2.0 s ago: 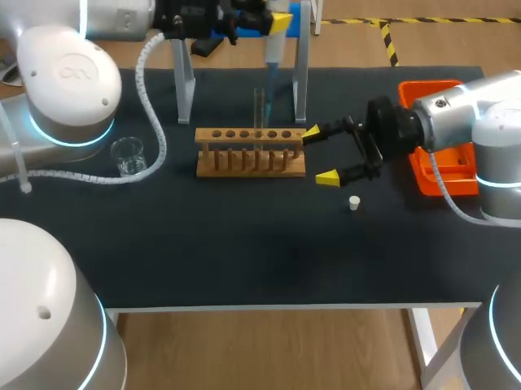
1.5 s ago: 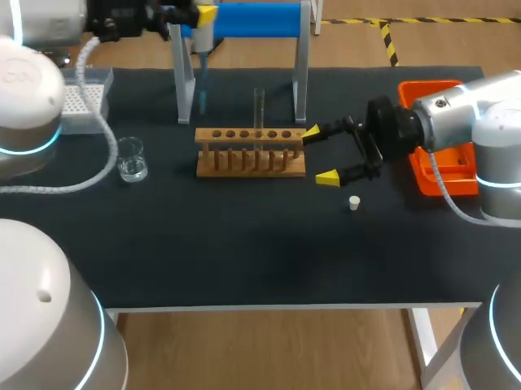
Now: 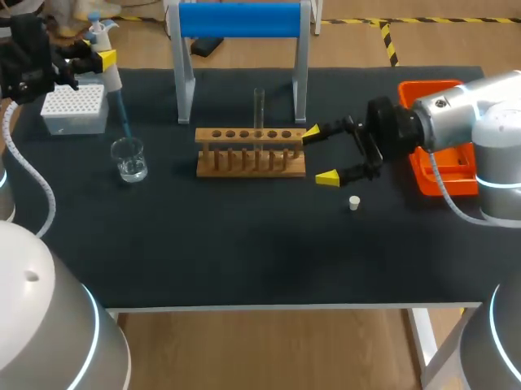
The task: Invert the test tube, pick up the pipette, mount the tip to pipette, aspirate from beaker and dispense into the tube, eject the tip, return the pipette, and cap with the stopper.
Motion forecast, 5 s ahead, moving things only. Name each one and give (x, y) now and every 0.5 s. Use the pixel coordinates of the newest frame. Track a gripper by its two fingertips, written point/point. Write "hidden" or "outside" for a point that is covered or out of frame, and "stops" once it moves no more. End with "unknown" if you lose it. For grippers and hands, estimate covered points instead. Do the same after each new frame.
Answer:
robot's right gripper: (313, 179)/(299, 144) (313, 179)/(299, 144) (313, 179)/(299, 144) (313, 179)/(299, 144) (305, 174)/(294, 139) (255, 169)/(255, 134) (219, 180)/(225, 145) (200, 184)/(208, 151) (187, 189)/(196, 156) (177, 196)/(188, 163) (176, 197)/(187, 165)

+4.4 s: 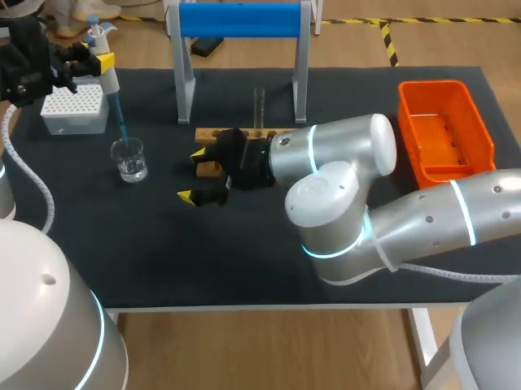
white pipette with blue tip: (107, 72) (107, 72) (107, 74) (107, 76) (109, 85) (113, 95) (116, 102) (118, 105) (119, 107) (119, 110) (120, 112)
robot's left gripper: (105, 49)/(112, 55) (105, 49)/(112, 55) (105, 49)/(112, 55) (105, 49)/(112, 56) (108, 62)/(115, 68) (112, 73)/(119, 80) (115, 80)/(122, 88) (118, 82)/(125, 90) (119, 85)/(126, 93) (119, 89)/(126, 96) (120, 91)/(127, 98)

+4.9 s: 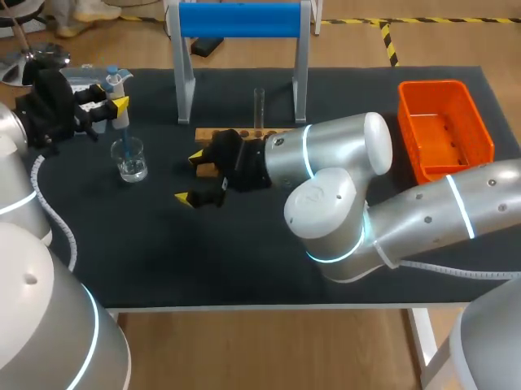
robot's right gripper: (175, 197)/(187, 164) (175, 197)/(187, 164) (175, 197)/(187, 164) (175, 197)/(187, 164) (175, 197)/(187, 164) (171, 196)/(183, 163) (174, 178)/(184, 141) (193, 98)/(203, 58) (199, 66)/(197, 26) (179, 57)/(173, 39) (177, 47)/(177, 47)

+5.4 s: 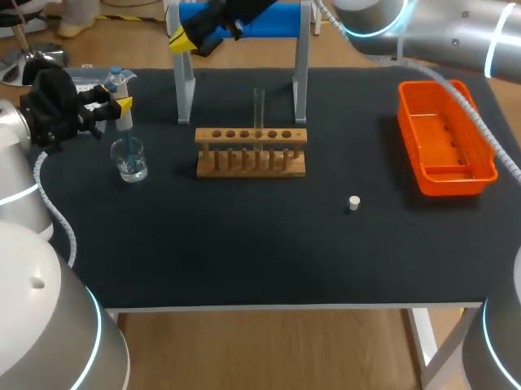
robot's right gripper: (169, 51)/(169, 51) (135, 50)/(135, 50) (111, 57)/(111, 57) (109, 65)/(109, 64) (110, 68)/(110, 68) (111, 72)/(111, 72) (114, 78)/(113, 78) (114, 79)/(114, 79) (111, 65)/(111, 65) (108, 64)/(108, 64) (108, 69)/(107, 69)

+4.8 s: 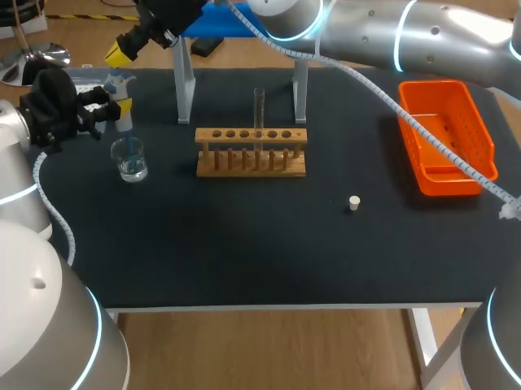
robot's right gripper: (107, 66)/(107, 66) (108, 73)/(108, 73) (110, 77)/(110, 77) (108, 56)/(106, 50) (182, 31)/(166, 1) (277, 50)/(260, 18) (296, 87)/(284, 53) (296, 90)/(286, 55) (315, 98)/(304, 63) (322, 117)/(311, 84) (301, 119)/(291, 88)

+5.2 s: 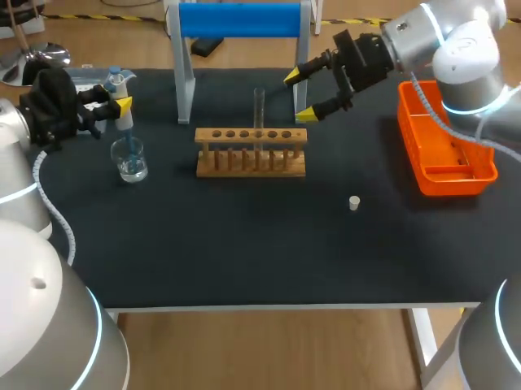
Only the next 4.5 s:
robot's right gripper: (294, 118)/(284, 87) (279, 115)/(268, 86) (265, 122)/(253, 95) (253, 127)/(240, 101) (251, 132)/(238, 106) (249, 137)/(236, 110) (253, 137)/(242, 109) (257, 136)/(246, 108) stops

